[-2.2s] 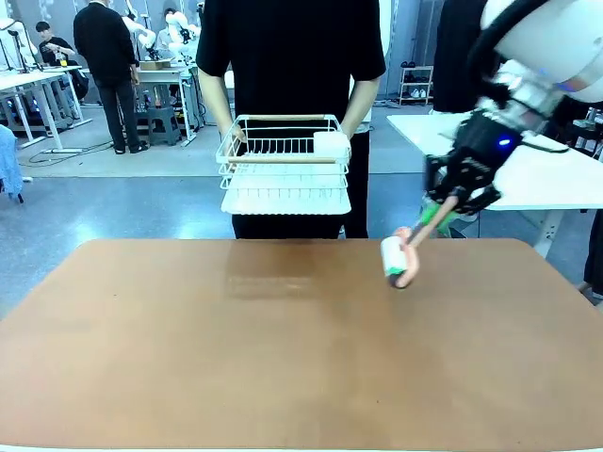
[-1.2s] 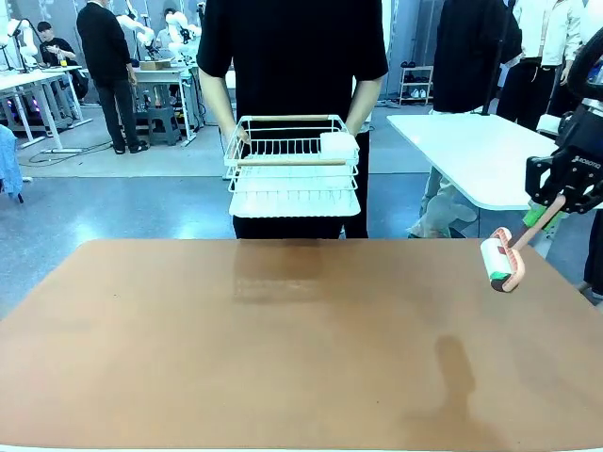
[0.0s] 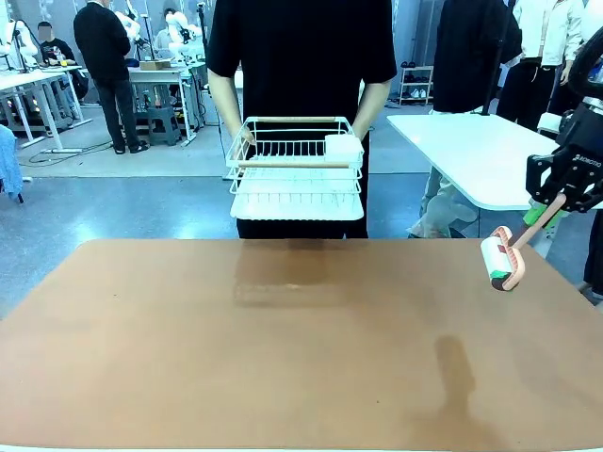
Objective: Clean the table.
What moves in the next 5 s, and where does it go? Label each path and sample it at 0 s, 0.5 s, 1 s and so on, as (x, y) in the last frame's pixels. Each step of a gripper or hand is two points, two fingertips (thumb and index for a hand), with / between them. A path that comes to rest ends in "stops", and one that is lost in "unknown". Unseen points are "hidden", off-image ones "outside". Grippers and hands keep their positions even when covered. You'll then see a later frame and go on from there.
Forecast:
white wire dish rack: (296, 169) (299, 205) (301, 264) (300, 289) stops
hand on the left: (255, 144)/(241, 159) (255, 168)/(239, 188) (249, 212)/(230, 232) (241, 230)/(221, 255) (238, 218)/(225, 235) (237, 199)/(232, 205) (245, 200)/(236, 209) (234, 202)/(229, 210) (235, 204)/(229, 213) (239, 206)/(232, 216) (241, 207)/(233, 217)
hand on the right: (346, 143)/(354, 158) (351, 165)/(363, 186) (355, 213)/(373, 231) (363, 232)/(378, 253) (363, 219)/(372, 234) (361, 200)/(365, 207) (351, 201)/(360, 212) (353, 203)/(359, 212) (323, 206)/(331, 215) (332, 207)/(338, 215) (335, 207)/(341, 216)

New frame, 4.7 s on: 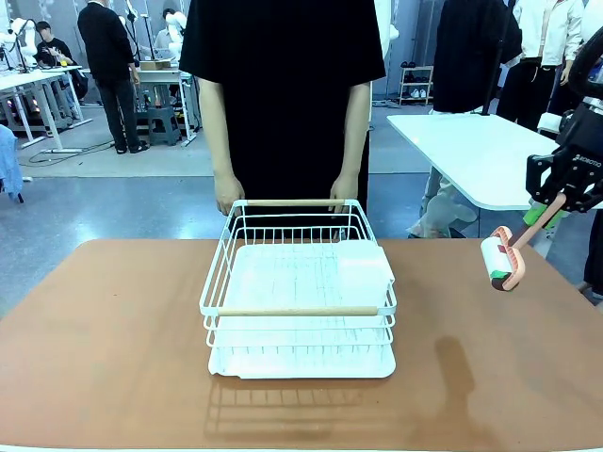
pink lint roller: (514, 248) (514, 248) (514, 248) (514, 248) (496, 225) (479, 211) (482, 235) (476, 252) (470, 258) (465, 265) (462, 273)
robot's right gripper: (542, 226)/(530, 222) (542, 226)/(530, 222) (542, 226)/(530, 222) (542, 226)/(530, 222) (521, 211)/(510, 205) (491, 193)/(487, 185) (496, 225)/(493, 217) (486, 243)/(484, 234) (483, 250)/(481, 242) (482, 267)/(477, 249) (485, 275)/(478, 248)

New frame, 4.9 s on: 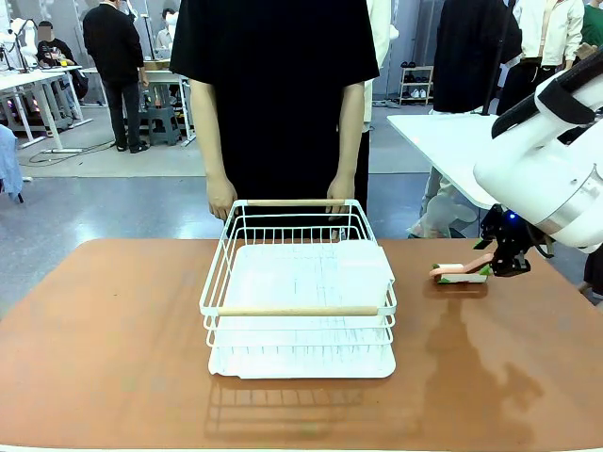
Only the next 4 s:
pink lint roller: (462, 271) (465, 279) (468, 286) stops
robot's right gripper: (487, 276)/(479, 244) (495, 285)/(482, 247) (507, 282)/(483, 244) (518, 267)/(476, 233) (529, 266)/(475, 247) (533, 269)/(479, 256) stops

